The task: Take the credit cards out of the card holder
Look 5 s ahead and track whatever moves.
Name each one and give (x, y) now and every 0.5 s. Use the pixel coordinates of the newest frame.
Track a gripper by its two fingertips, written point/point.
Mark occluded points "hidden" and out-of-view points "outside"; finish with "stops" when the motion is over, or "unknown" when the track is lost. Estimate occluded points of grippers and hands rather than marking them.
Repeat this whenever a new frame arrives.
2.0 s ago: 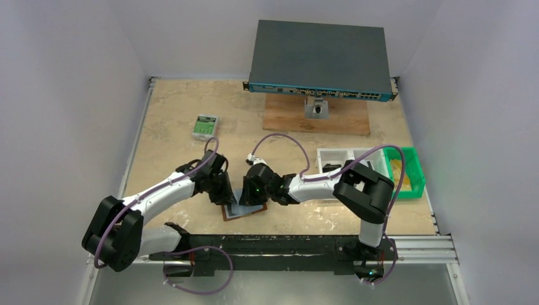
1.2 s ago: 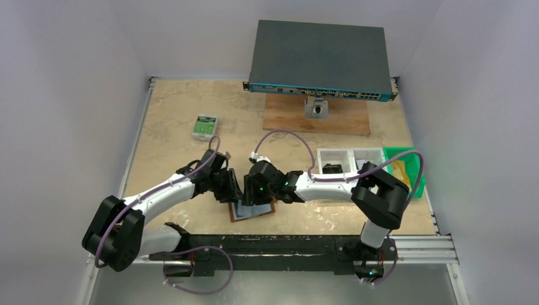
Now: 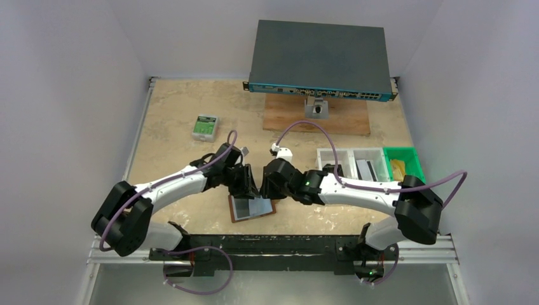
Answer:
robot's left gripper: (255, 197)/(259, 195) (261, 195)/(266, 194) (269, 194)/(274, 192) (269, 194)/(274, 192) (256, 189)/(264, 188) (243, 197)/(245, 196) (239, 199)/(239, 199) (238, 204)/(238, 204) (239, 204)/(239, 204) (242, 205)/(242, 205) (243, 206)/(243, 206)
robot's right gripper: (261, 191)/(267, 191) (265, 193)/(271, 193) (265, 195)/(269, 195) (258, 203)/(258, 203) (263, 207)/(263, 207) (255, 201)/(255, 201) (248, 204)/(249, 204) (251, 203)/(253, 203) (250, 203)/(253, 203) (252, 205)/(255, 205) (255, 204)/(257, 204)

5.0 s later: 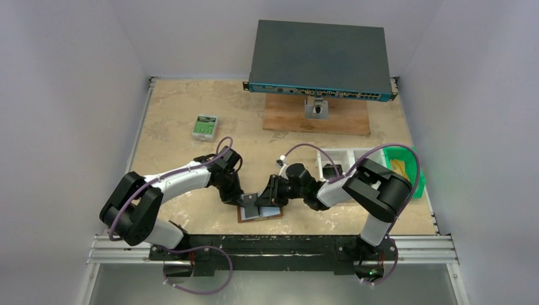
black credit card: (250, 206) (251, 206) (253, 204) (255, 203) (257, 202) (258, 202) (262, 200) (268, 196) (272, 195) (284, 184) (317, 170)
robot's left gripper: (243, 206)/(243, 206) (244, 206)/(244, 206) (244, 206)/(244, 206) (245, 205)/(245, 205) (245, 205)/(245, 205) (245, 205)/(245, 205) (243, 205)/(243, 205) (242, 205)/(242, 205) (235, 202)/(235, 202) (236, 194)/(241, 193) (237, 191)/(243, 189)
robot's right gripper: (255, 204)/(257, 204) (257, 203)/(258, 204) (259, 203)/(259, 203) (264, 200)/(264, 200) (265, 199)/(267, 199) (262, 200)/(264, 200) (265, 198)/(265, 198) (272, 193)/(272, 193) (276, 192)/(276, 192) (285, 183)/(285, 183) (330, 165)/(330, 165)

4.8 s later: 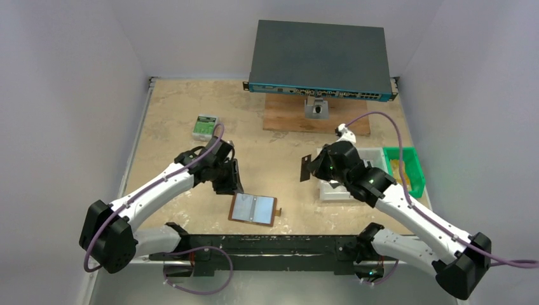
black credit card: (306, 168) (330, 172) (334, 178) stops
robot's left gripper: (236, 192)/(242, 191) (237, 191)/(243, 189) (236, 190)/(243, 189) (230, 198)/(238, 196) (231, 208)/(231, 208) (243, 210)/(243, 210) (243, 212)/(243, 212) (235, 212)/(235, 212) (224, 207)/(224, 207) stops
robot's right gripper: (308, 166)/(308, 166) (342, 166)/(342, 166) (339, 169)/(340, 170) (327, 163)/(335, 164) (277, 184)/(284, 183) (261, 201)/(269, 200) (257, 208)/(267, 207) (248, 205)/(258, 202) (243, 212)/(254, 208) (239, 212)/(251, 207) (240, 210)/(246, 208)

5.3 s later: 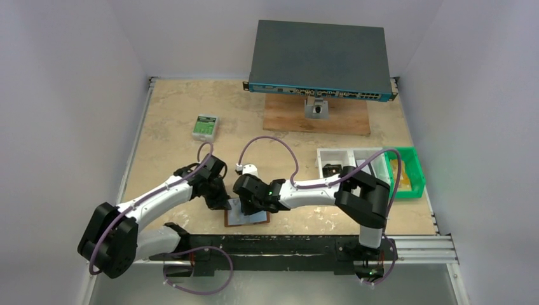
robot's left gripper: (230, 207)/(230, 207) (238, 209)/(238, 209) (240, 208)/(240, 208) (245, 207)/(245, 207) (258, 200)/(258, 200) (249, 194)/(250, 193) (229, 209)/(229, 209) (230, 209)/(230, 209) (229, 210)/(229, 210) (233, 210)/(233, 210) (238, 210)/(238, 210)
robot's right gripper: (244, 208)/(246, 208) (244, 208)/(246, 207) (244, 205)/(253, 202) (253, 195)/(263, 193) (262, 198)/(271, 197) (257, 202)/(266, 200) (243, 210)/(250, 208) (240, 209)/(247, 207) (237, 208)/(243, 207) (238, 209)/(245, 208) (244, 206)/(250, 206)

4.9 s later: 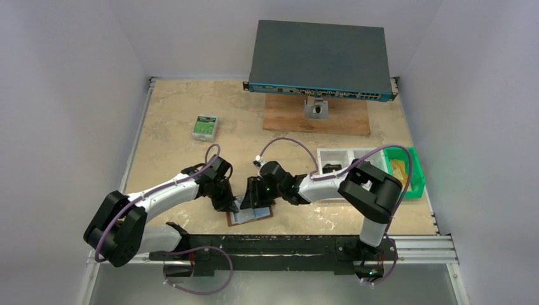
silver credit card: (241, 208) (243, 207) (244, 207) (245, 206) (247, 206) (247, 206) (253, 203) (264, 196) (274, 188) (307, 178) (360, 174)
robot's left gripper: (237, 210)/(237, 210) (238, 210)/(238, 210) (238, 210)/(238, 210) (238, 210)/(238, 210) (237, 210)/(237, 210) (238, 210)/(238, 210) (237, 210)/(237, 210) (236, 209)/(236, 209) (236, 189)/(244, 186) (233, 186)/(249, 181) (234, 187)/(251, 184)
robot's right gripper: (242, 207)/(248, 207) (249, 205)/(254, 206) (250, 207)/(253, 207) (252, 207)/(252, 207) (256, 205)/(256, 205) (251, 204)/(254, 204) (255, 202)/(255, 202) (266, 194)/(266, 194) (274, 186)/(274, 186) (302, 173)/(302, 173) (357, 157)/(357, 157)

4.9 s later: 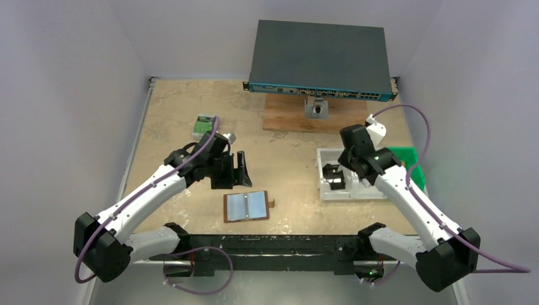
robot's left gripper: (234, 187)/(250, 183) (233, 188)/(250, 185) (231, 189)/(248, 186) (222, 189)/(240, 185) (207, 203)/(223, 195) (206, 206)/(219, 195) (210, 205)/(221, 195) (217, 206)/(223, 200) (225, 211)/(225, 211) (225, 208)/(225, 208) (228, 205)/(228, 205)
robot's right gripper: (346, 159)/(346, 159) (371, 161)/(371, 161) (363, 157)/(375, 162) (322, 146)/(345, 152) (265, 181)/(281, 180) (231, 208)/(245, 203) (234, 208)/(244, 204) (242, 205)/(243, 205) stops

